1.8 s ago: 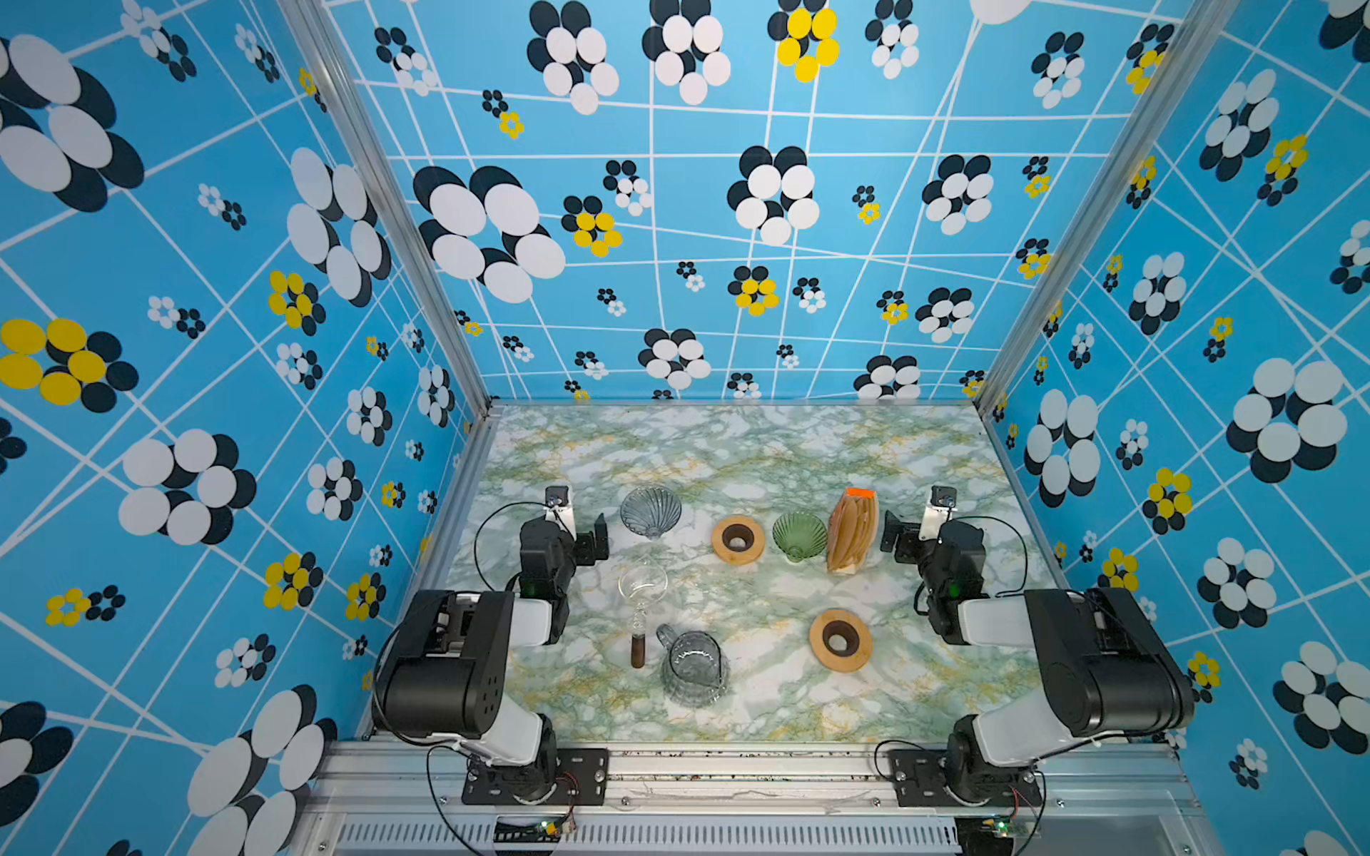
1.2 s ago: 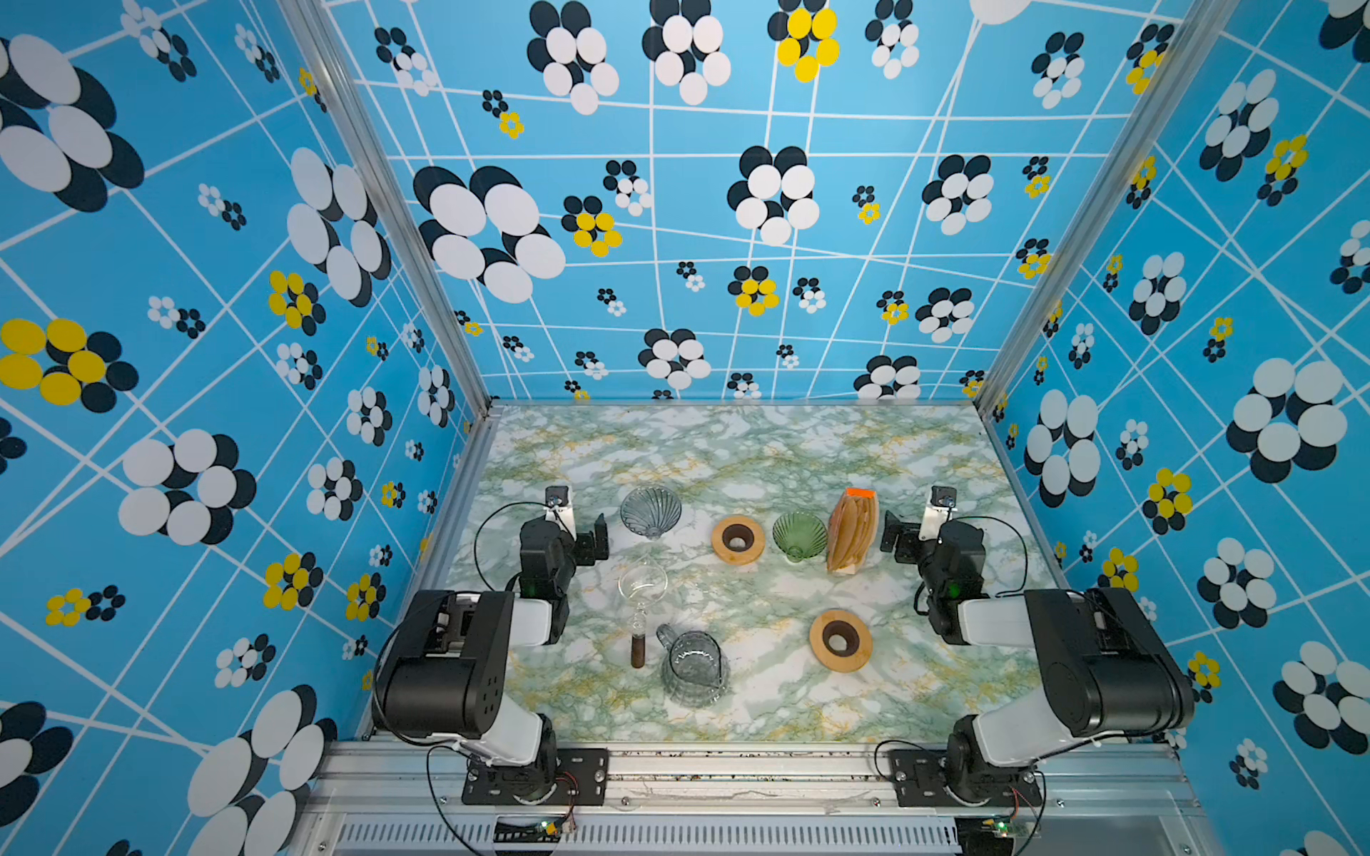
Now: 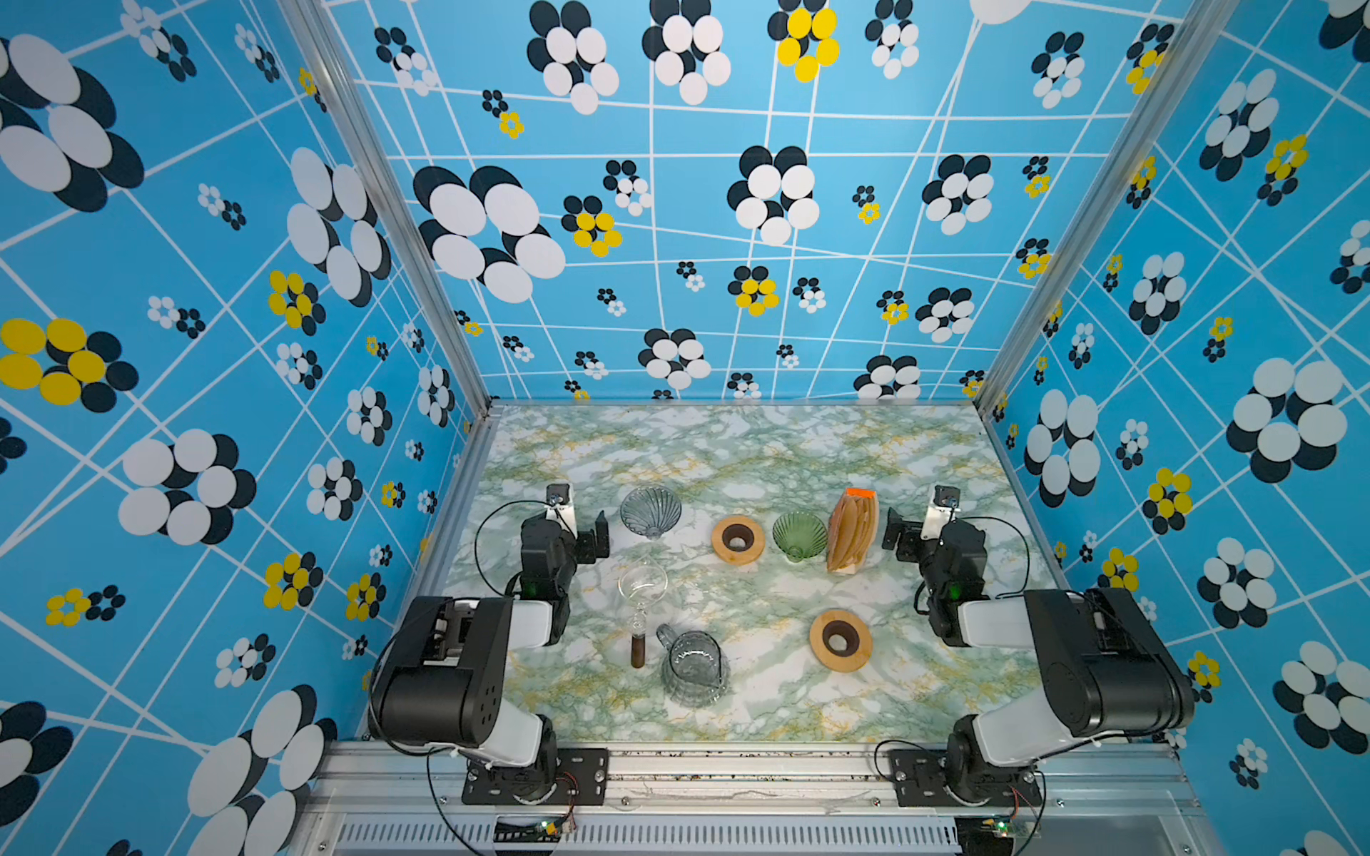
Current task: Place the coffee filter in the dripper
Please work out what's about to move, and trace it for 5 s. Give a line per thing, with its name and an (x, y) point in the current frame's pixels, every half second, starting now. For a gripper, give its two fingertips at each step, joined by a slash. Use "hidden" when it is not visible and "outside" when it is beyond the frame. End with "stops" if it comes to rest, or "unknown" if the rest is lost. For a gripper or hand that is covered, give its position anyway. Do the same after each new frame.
gray glass pitcher: (691, 666) (691, 666) (691, 666) (691, 666) (691, 666) (691, 666) (691, 666) (691, 666) (693, 667) (702, 668) (723, 656)
robot's left gripper: (551, 513)/(603, 514) (548, 491)/(606, 492) (593, 538)/(653, 540) (605, 574)/(662, 591) (615, 578)/(665, 614) stops
robot's right gripper: (892, 510)/(944, 516) (903, 495)/(959, 503) (830, 526)/(878, 527) (767, 610)/(806, 598) (737, 627)/(769, 617) (726, 641)/(754, 633) (716, 648)/(739, 639) (711, 653)/(730, 645) (714, 651)/(727, 645) (726, 647)/(734, 643) (742, 632)/(749, 629)

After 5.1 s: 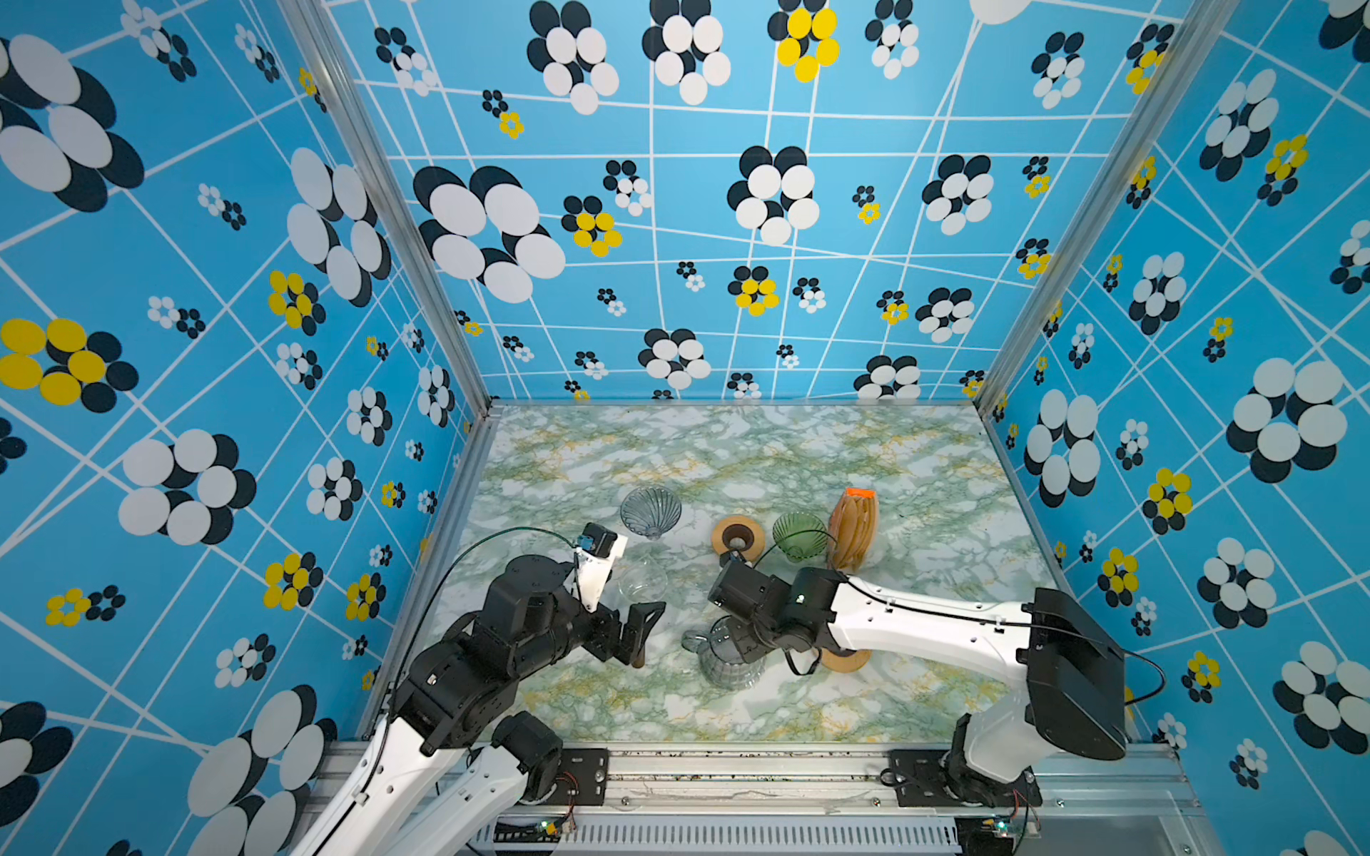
robot's left gripper: (613, 575)/(664, 606) (613, 574)/(664, 605) (615, 574)/(665, 605) (615, 576)/(666, 604) (645, 578)/(695, 603) (709, 591)/(764, 621) (713, 558)/(767, 577) (713, 568)/(762, 590) stops
robot's right gripper: (747, 630)/(753, 626) (761, 619)/(767, 616) (766, 614)/(773, 610) (765, 611)/(777, 605) (798, 603)/(826, 599) (849, 605)/(883, 616) (845, 631)/(877, 644) (844, 633)/(875, 648) (840, 636)/(867, 652) stops

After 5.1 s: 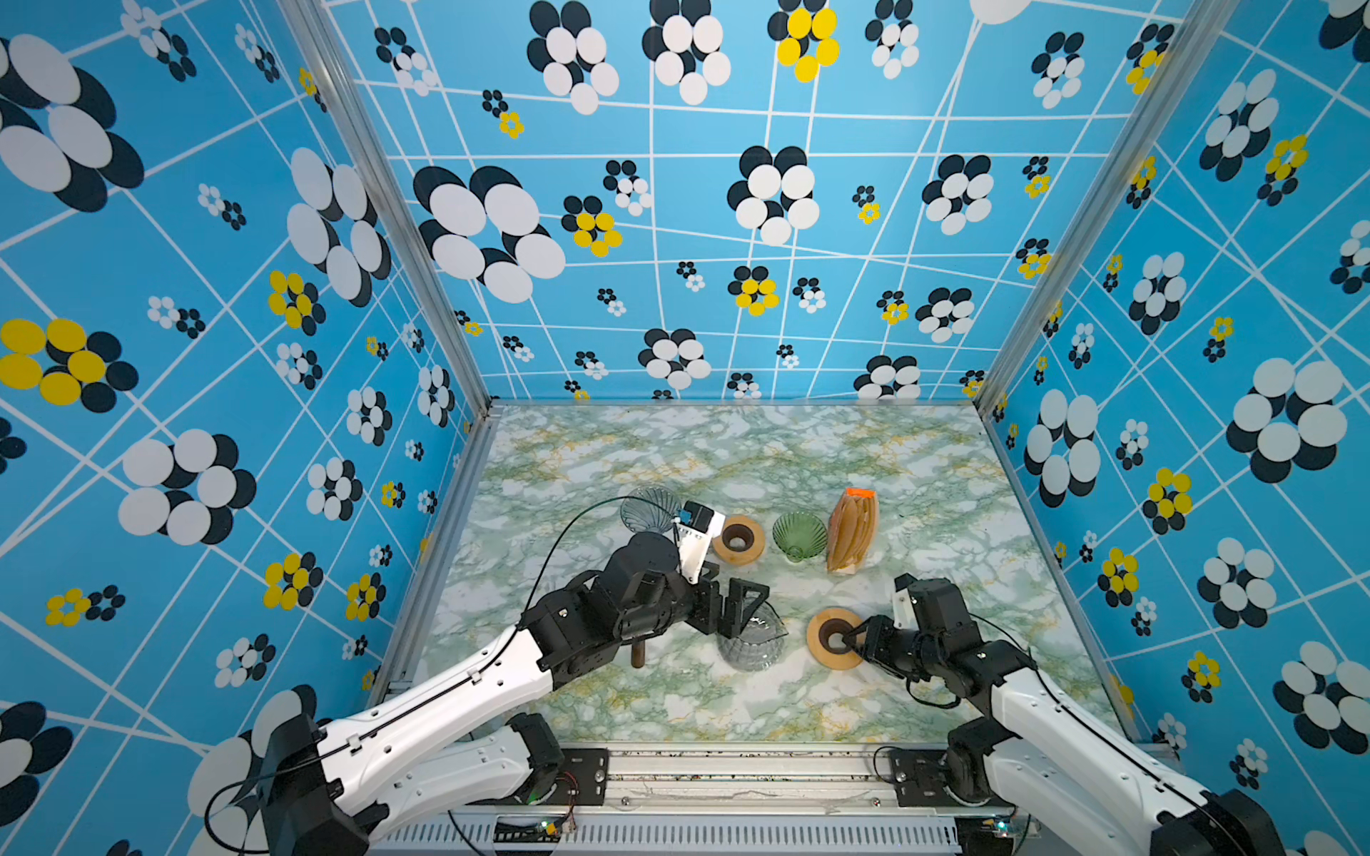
wooden dripper ring: (837, 638) (838, 629) (847, 624) (857, 622) (863, 621) (861, 623) (854, 611) (836, 588) (793, 589) (777, 600) (767, 606)
robot's left gripper: (719, 569)/(767, 591) (721, 571)/(769, 592) (721, 568)/(769, 590) (721, 568)/(768, 591) (720, 569)/(767, 592) (722, 568)/(769, 589) (722, 568)/(768, 589) (709, 562)/(755, 577) (700, 587)/(745, 592) (702, 599)/(746, 600) (708, 606)/(752, 602)
robot's right gripper: (844, 638)/(859, 647) (847, 619)/(855, 623) (858, 613)/(864, 615) (861, 607)/(868, 607) (859, 611)/(869, 611) (856, 613)/(869, 612) (858, 609)/(867, 609) (845, 571)/(852, 571) (801, 580)/(805, 582) (788, 589)/(790, 591) (779, 593)/(781, 595)

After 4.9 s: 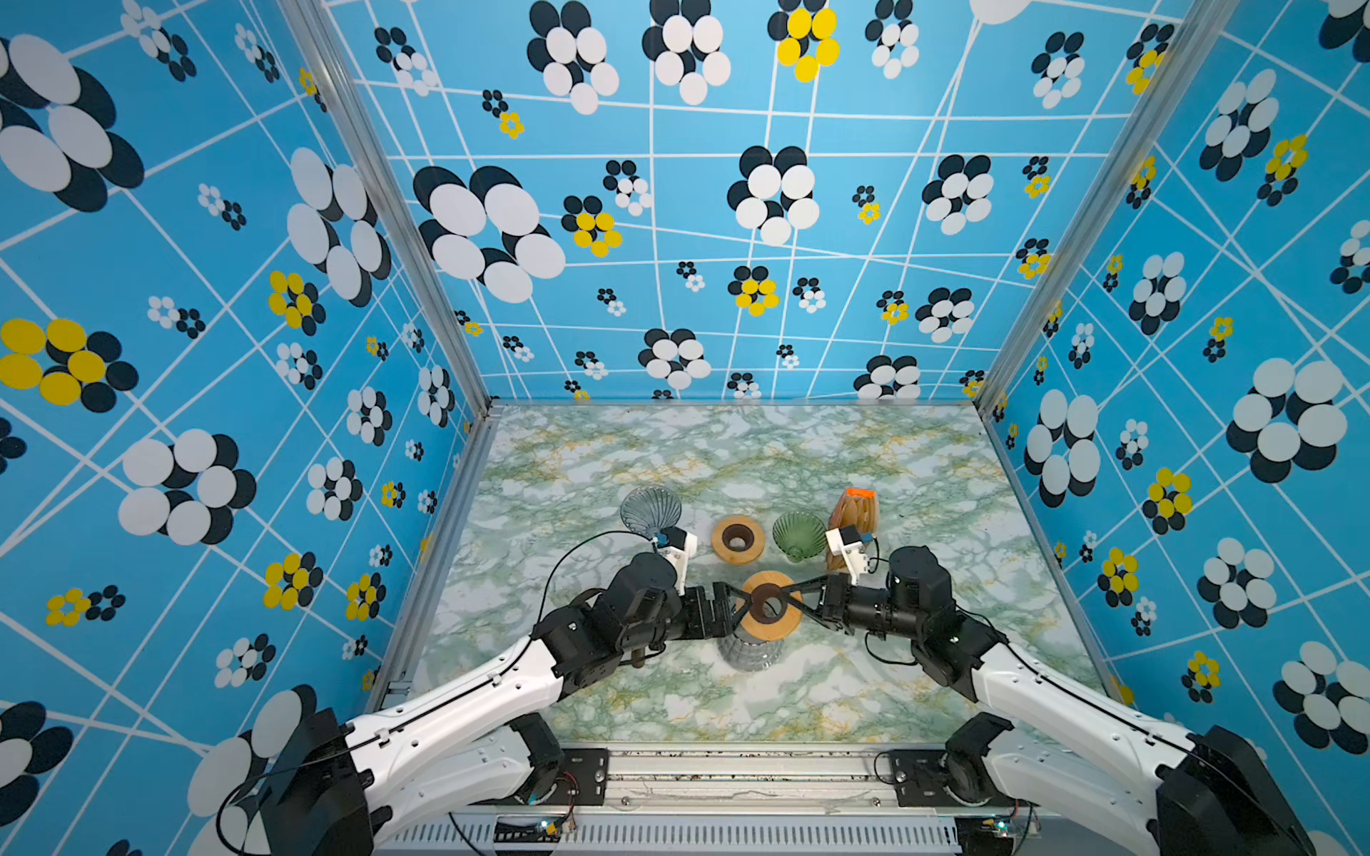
robot's left gripper: (707, 604)/(751, 600) (713, 612)/(757, 607) (714, 613)/(759, 607) (717, 612)/(761, 606) (718, 614)/(762, 607) (718, 614)/(762, 607) (718, 614)/(762, 607) (715, 614)/(759, 610) (710, 585)/(753, 590) (725, 534)/(763, 555) (721, 543)/(757, 572)
robot's right gripper: (781, 593)/(783, 595) (774, 594)/(776, 597) (767, 601)/(769, 604) (767, 604)/(769, 607) (768, 602)/(772, 607) (771, 605)/(777, 611) (775, 609)/(782, 615) (782, 602)/(793, 609) (827, 561)/(844, 565) (866, 541)/(875, 542) (865, 520)/(873, 520)

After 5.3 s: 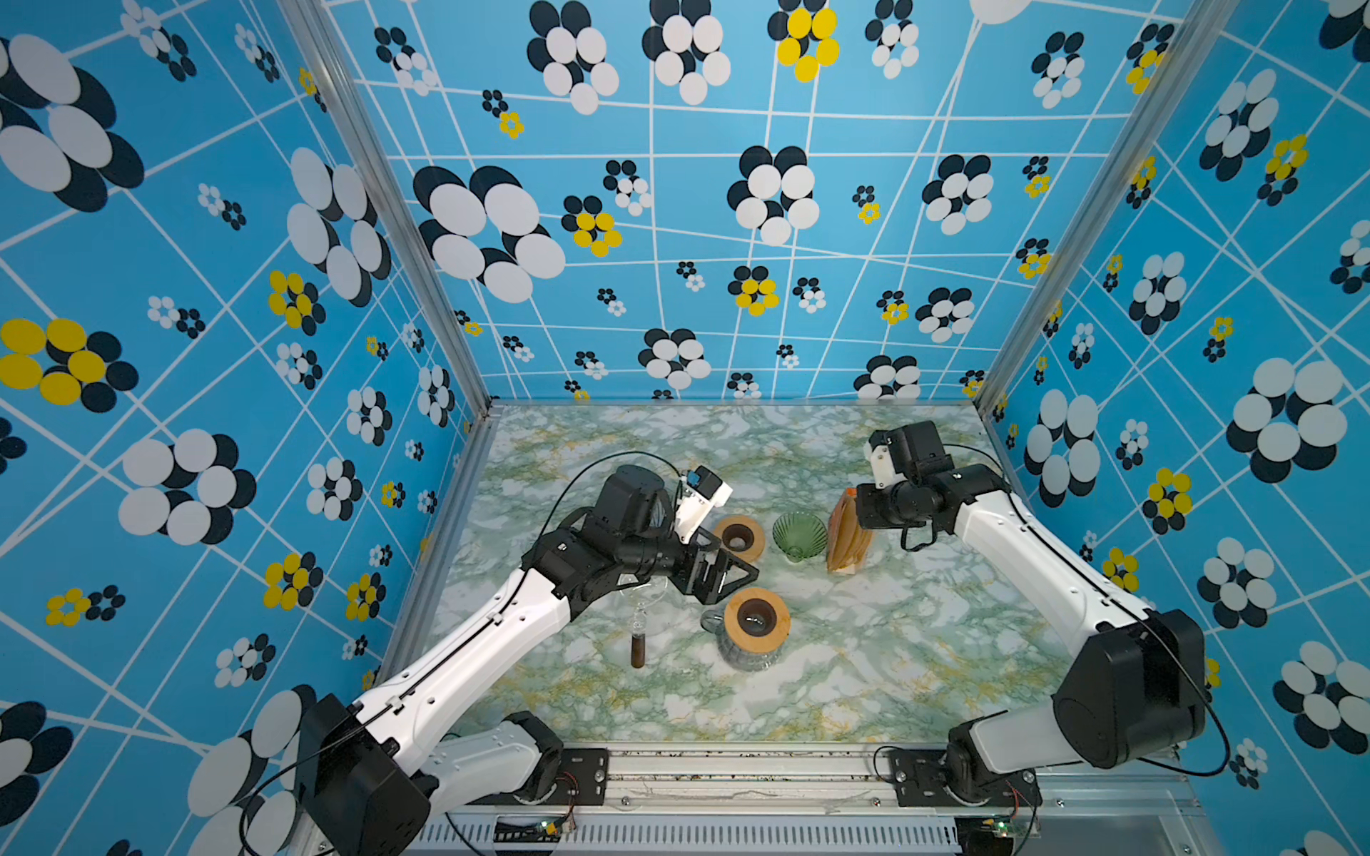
robot's right gripper: (857, 511)/(865, 511) (854, 502)/(861, 502) (853, 504)/(860, 503) (850, 506)/(857, 506) (849, 504)/(856, 504) (852, 504)/(853, 504) (864, 486)/(866, 486) (871, 485)/(872, 485) (861, 504)/(862, 503) (866, 496)/(868, 496) (860, 489)/(861, 489)

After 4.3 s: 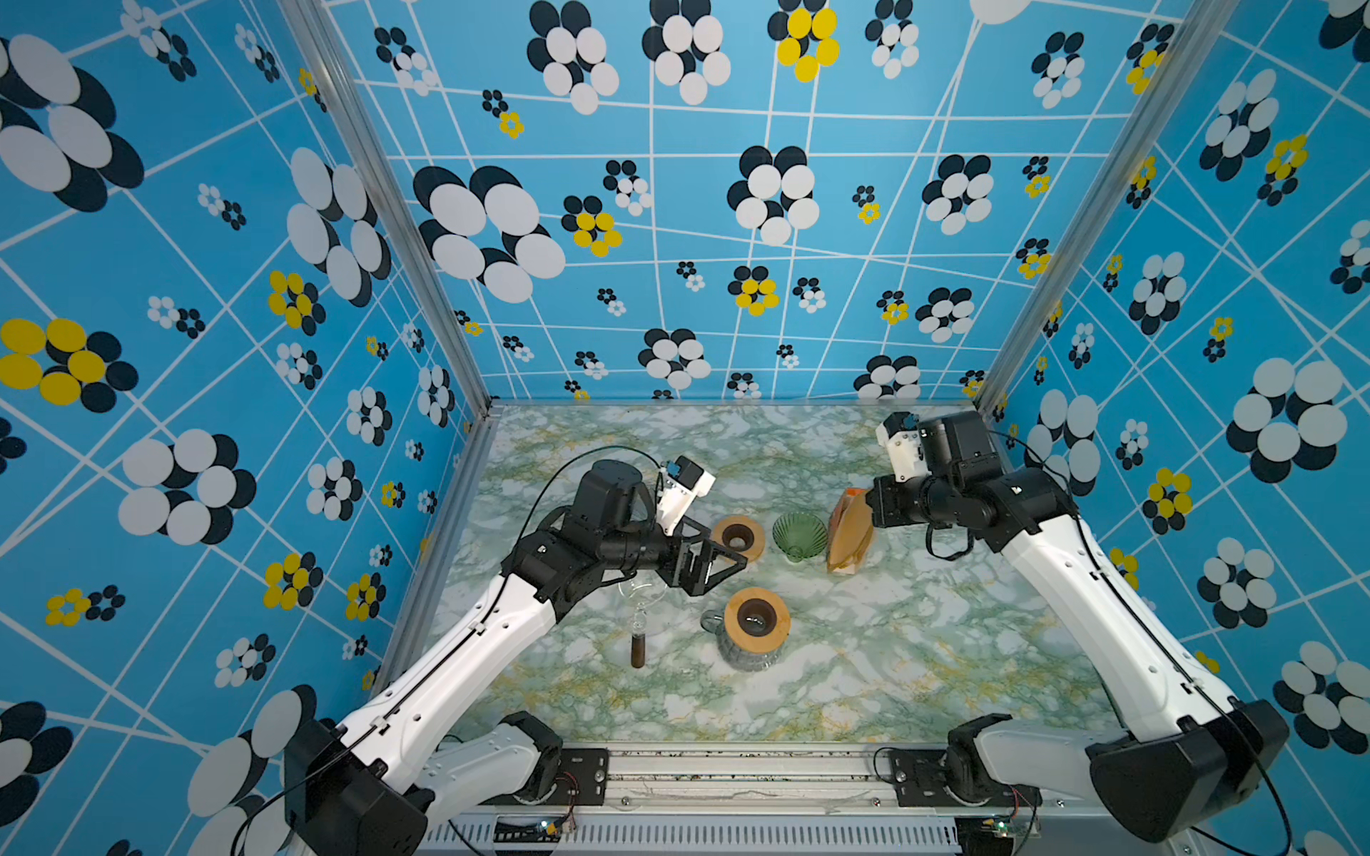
green glass dripper: (798, 535) (798, 535) (798, 535) (798, 535) (798, 535) (798, 535) (798, 535) (798, 535) (798, 533) (795, 523) (797, 505)
robot's right gripper: (867, 499)/(868, 499) (864, 487)/(865, 487) (863, 488)/(864, 488) (857, 496)/(868, 495) (838, 499)/(860, 499) (809, 529)/(827, 530) (814, 536)/(831, 537) (814, 536)/(829, 537) (810, 538)/(819, 538) (809, 531)/(811, 531) (812, 500)/(814, 500)

